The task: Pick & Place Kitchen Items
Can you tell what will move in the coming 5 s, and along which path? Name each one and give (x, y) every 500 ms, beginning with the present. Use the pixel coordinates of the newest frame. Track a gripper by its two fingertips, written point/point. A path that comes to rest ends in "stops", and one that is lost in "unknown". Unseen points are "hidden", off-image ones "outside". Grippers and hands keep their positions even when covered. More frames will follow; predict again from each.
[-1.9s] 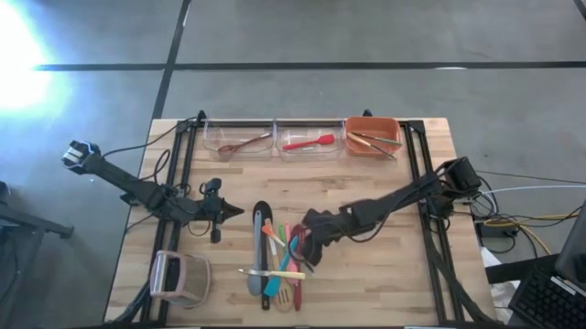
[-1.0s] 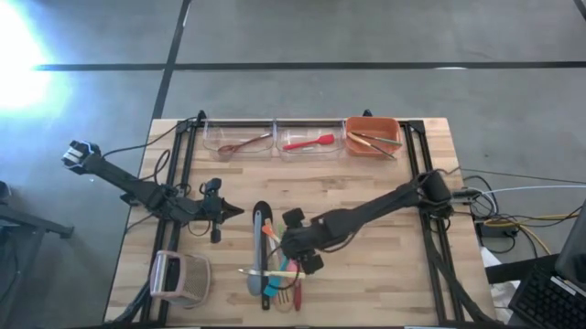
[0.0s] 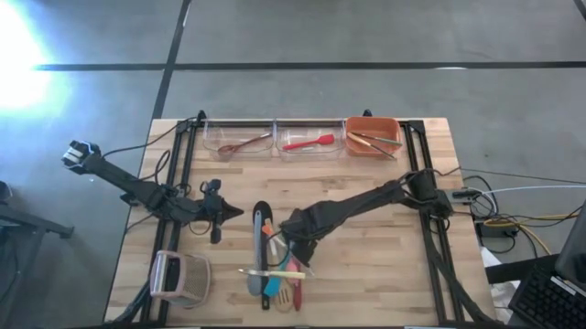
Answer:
red slotted spoon: (298, 265) (298, 265) (298, 265) (298, 265) (297, 265) (297, 265) (309, 256) (324, 238) (321, 216) (310, 187) (304, 185)
robot's left gripper: (243, 211)/(243, 212) (243, 212)/(243, 213) (243, 212)/(243, 213) (243, 212)/(243, 213) (243, 212)/(243, 213) (243, 212)/(243, 213) (243, 212)/(243, 213) (243, 212)/(243, 213) (246, 207)/(246, 209) (255, 190)/(256, 201) (275, 197)/(274, 209)
robot's right gripper: (309, 240)/(314, 232) (304, 236)/(310, 231) (302, 237)/(307, 234) (302, 237)/(307, 234) (296, 239)/(301, 237) (295, 241)/(299, 238) (300, 232)/(300, 231) (311, 214)/(311, 213) (313, 189)/(313, 189) (304, 162)/(304, 161) (296, 173)/(296, 172)

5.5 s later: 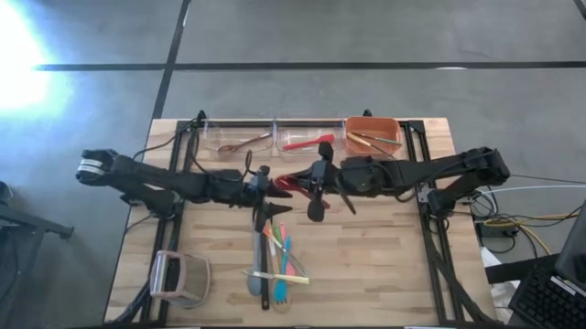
red slotted spoon: (300, 189) (291, 188) (287, 186) (277, 181) (264, 167) (246, 128) (243, 118) (242, 122) (242, 126) (242, 129) (244, 135)
robot's left gripper: (292, 195)/(292, 206) (302, 190)/(302, 202) (305, 184)/(305, 195) (301, 190)/(301, 194) (271, 173)/(271, 176) (240, 129)/(242, 132) (239, 119)/(240, 121) (244, 124)/(245, 126) (238, 130)/(239, 132) (238, 134)/(239, 136) (239, 140)/(240, 142)
robot's right gripper: (288, 178)/(288, 178) (279, 177)/(279, 177) (277, 173)/(277, 173) (279, 175)/(279, 174) (311, 168)/(314, 158) (324, 168)/(327, 160) (328, 165)/(331, 159) stops

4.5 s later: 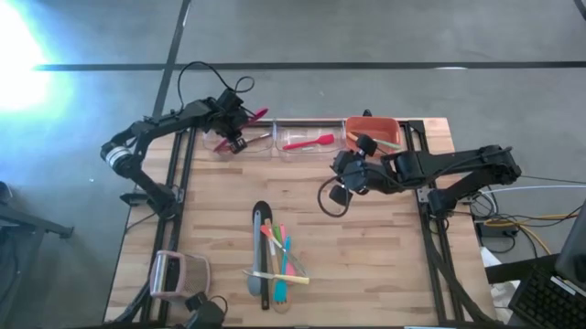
robot's left gripper: (238, 134)/(239, 136) (239, 140)/(240, 142) (241, 132)/(245, 139) (237, 125)/(242, 133) (236, 118)/(241, 126) (241, 156)/(242, 165) (248, 199)/(246, 212) (246, 230)/(244, 242) (242, 229)/(242, 240) (240, 228)/(241, 239) (240, 224)/(241, 236)
robot's right gripper: (331, 166)/(334, 160) (332, 165)/(334, 160) (332, 166)/(335, 160) (332, 165)/(334, 160) (332, 166)/(335, 160) (332, 165)/(334, 161) (332, 166)/(335, 161) (322, 187)/(323, 182) (307, 222)/(306, 217) (291, 247)/(289, 241) (289, 264)/(286, 259)

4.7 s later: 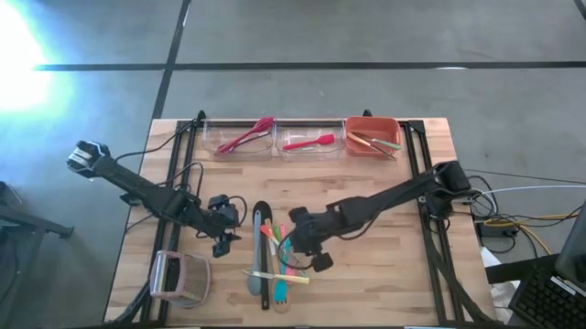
robot's right gripper: (294, 252)/(292, 248) (286, 269)/(283, 264) (284, 278)/(281, 272) (277, 279)/(276, 271) (277, 280)/(277, 271) (278, 280)/(278, 272) (278, 280)/(278, 272) (278, 276)/(278, 270) (278, 273)/(278, 272) (277, 274)/(277, 272) (302, 242)/(302, 241)

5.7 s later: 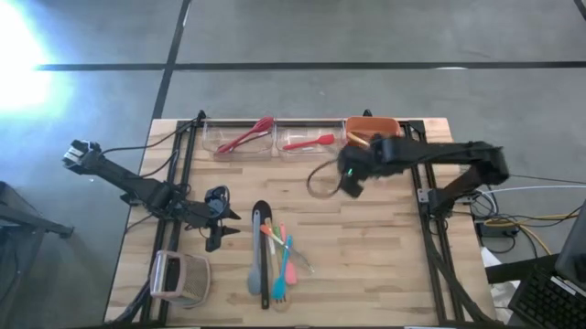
cream-handled fork: hidden (385, 143) (383, 130) (376, 135) (375, 139) stops
robot's right gripper: (355, 166)/(356, 165) (384, 140)/(385, 139) (381, 133)/(381, 131) (374, 139)/(375, 138) (373, 141)/(374, 140) (373, 143)/(375, 139) (374, 137)/(376, 134) (362, 144)/(363, 142) (325, 194)/(325, 190) (302, 253)/(301, 246) (290, 283)/(288, 273)

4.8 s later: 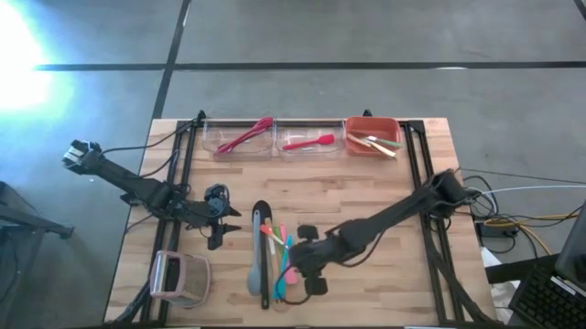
orange-handled metal utensil: (287, 249) (287, 249) (287, 249) (287, 249) (287, 249) (289, 251) (291, 252) (293, 254) (299, 259) (301, 265) (295, 271)
robot's right gripper: (295, 271)/(294, 262) (290, 286)/(288, 276) (286, 290)/(282, 277) (285, 285)/(281, 269) (284, 284)/(280, 269) (286, 283)/(281, 269) (289, 284)/(285, 270) (288, 282)/(285, 270) (286, 276)/(286, 275) (283, 278)/(282, 277) (270, 284)/(270, 284)

